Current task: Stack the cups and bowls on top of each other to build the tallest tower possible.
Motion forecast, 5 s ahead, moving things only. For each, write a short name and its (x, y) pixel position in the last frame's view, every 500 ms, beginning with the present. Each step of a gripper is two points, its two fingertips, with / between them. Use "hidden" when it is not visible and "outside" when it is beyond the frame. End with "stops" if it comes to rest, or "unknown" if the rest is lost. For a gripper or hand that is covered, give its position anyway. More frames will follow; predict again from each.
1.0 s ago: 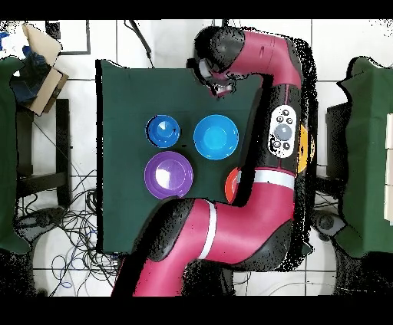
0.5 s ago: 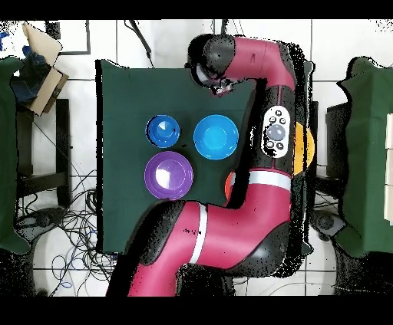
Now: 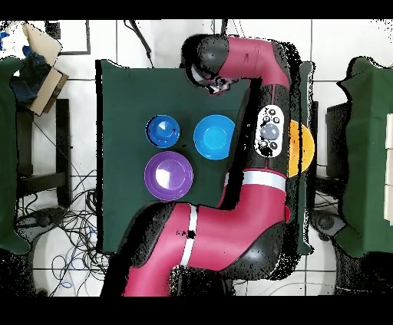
gripper: (216, 77)/(220, 89) (214, 76)/(218, 88) (215, 75)/(218, 88) (216, 76)/(220, 88) (212, 78)/(216, 90) (202, 89)/(206, 100) (204, 94)/(208, 105) (210, 99)/(214, 110) (209, 103)/(213, 113) (210, 98)/(214, 109) (212, 104)/(215, 115)

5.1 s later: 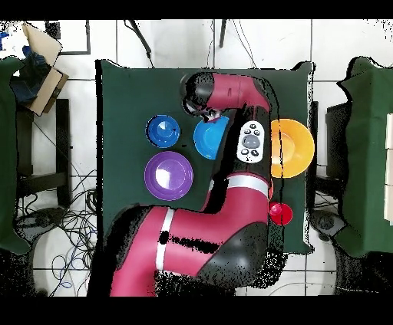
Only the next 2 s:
gripper: (212, 105)/(216, 115) (213, 117)/(216, 128) (215, 122)/(215, 122) stops

